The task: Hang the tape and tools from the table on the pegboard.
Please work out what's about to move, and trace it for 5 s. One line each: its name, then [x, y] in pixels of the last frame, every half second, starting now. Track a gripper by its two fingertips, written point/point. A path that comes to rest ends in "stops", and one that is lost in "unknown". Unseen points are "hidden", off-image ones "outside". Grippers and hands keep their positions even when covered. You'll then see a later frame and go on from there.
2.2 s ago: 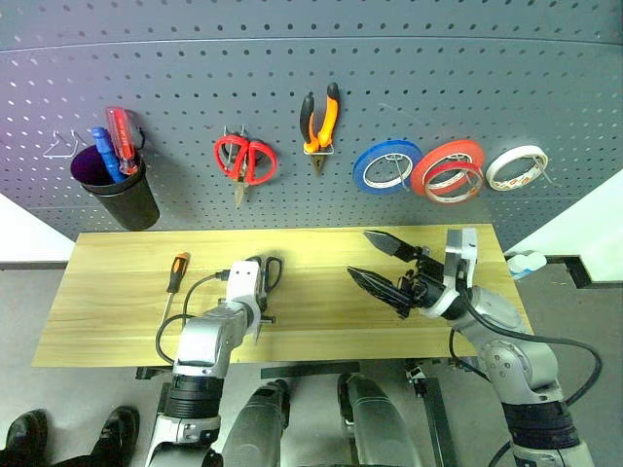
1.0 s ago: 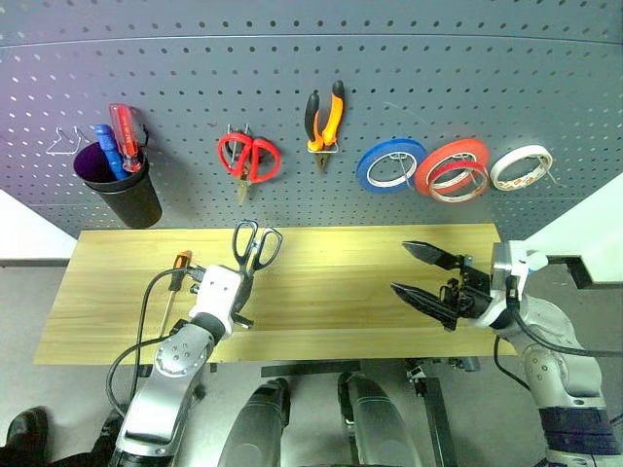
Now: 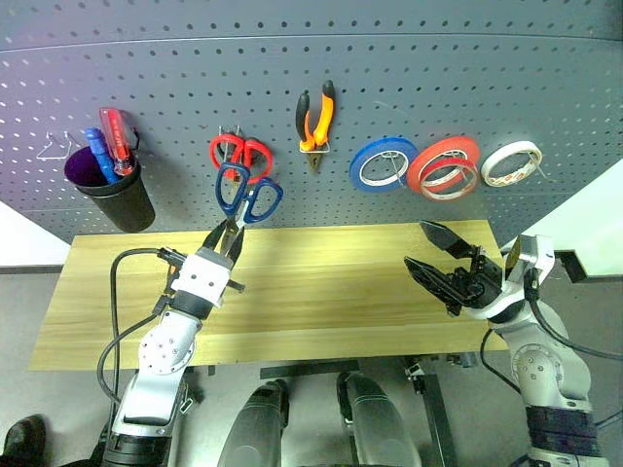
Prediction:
blue-handled scissors: [242, 204] [225, 192] [238, 200] [226, 194] [228, 192] [230, 190] [231, 183] [231, 182] [232, 180] [232, 175] [231, 169]
left gripper: [227, 219]/[244, 227] [210, 207]/[228, 214] [222, 213]/[239, 221] [208, 210]/[227, 217] [214, 208]/[232, 216] [219, 207]/[237, 214] [225, 209]/[249, 220] [187, 238]/[220, 244] [150, 268]/[191, 269] [133, 276]/[177, 275] [128, 281]/[172, 280]
right gripper: [404, 257]/[420, 221] [396, 256]/[415, 219] [397, 253]/[415, 218] [395, 256]/[413, 221] [394, 255]/[412, 221] [392, 254]/[411, 221] [391, 254]/[409, 220] [380, 269]/[394, 229] [369, 285]/[379, 238] [370, 292]/[381, 245] [374, 294]/[387, 248]

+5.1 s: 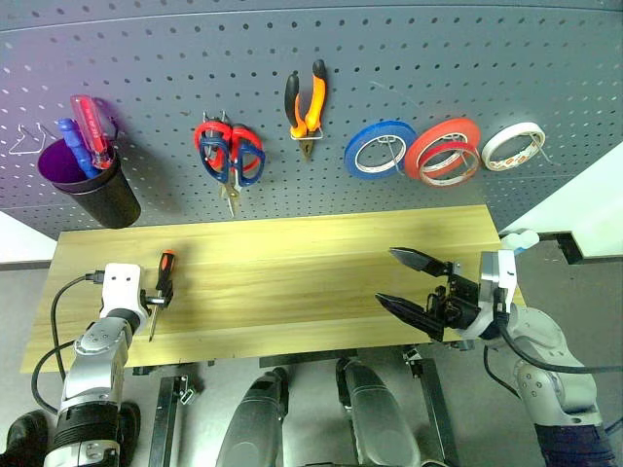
blue-handled scissors: [231, 167] [228, 164] [223, 166] [219, 167] [227, 165] [245, 183] [255, 195] [254, 201] [251, 201] [247, 203] [246, 202]
orange and black screwdriver: [162, 284] [159, 283] [163, 285] [187, 291] [193, 271] [178, 224] [133, 147] [97, 92] [91, 95] [101, 131] [108, 186]
left gripper: [128, 282]/[171, 281] [137, 279]/[181, 277] [153, 281]/[171, 281] [182, 285]/[195, 287] [188, 267]/[201, 270] [172, 219]/[188, 224] [124, 147]/[145, 151] [87, 95]/[112, 99] [81, 97]/[104, 100] [92, 133]/[113, 135] [93, 162]/[127, 165]
right gripper: [375, 294]/[388, 249] [384, 296]/[400, 250] [387, 293]/[404, 248] [385, 281]/[402, 238] [384, 267]/[399, 226] [375, 252]/[391, 212] [375, 253]/[391, 213] [377, 253]/[390, 214] [367, 266]/[375, 217] [369, 267]/[375, 218] [369, 262]/[376, 216]

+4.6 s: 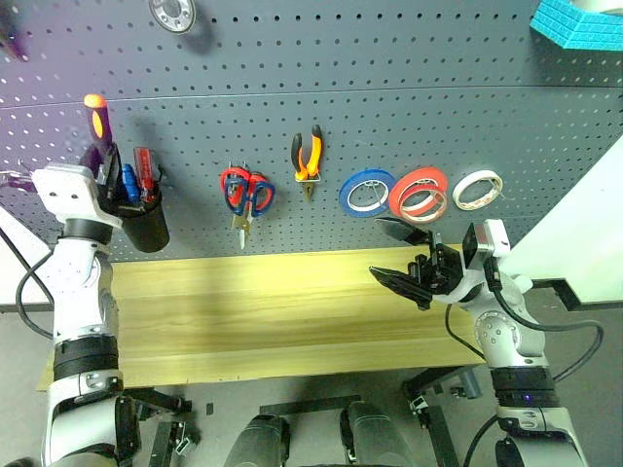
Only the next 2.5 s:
orange and black screwdriver: [103, 140] [108, 186] [104, 187] [104, 187] [112, 192] [115, 196]
left gripper: [95, 143]/[115, 144] [105, 154]/[143, 160] [151, 127]/[203, 144] [216, 190]/[259, 213] [202, 253]/[242, 268] [181, 281]/[222, 290]
right gripper: [369, 268]/[375, 218] [368, 259]/[376, 214] [367, 246]/[377, 204] [375, 219]/[402, 196] [400, 252]/[438, 244] [414, 286]/[456, 282]

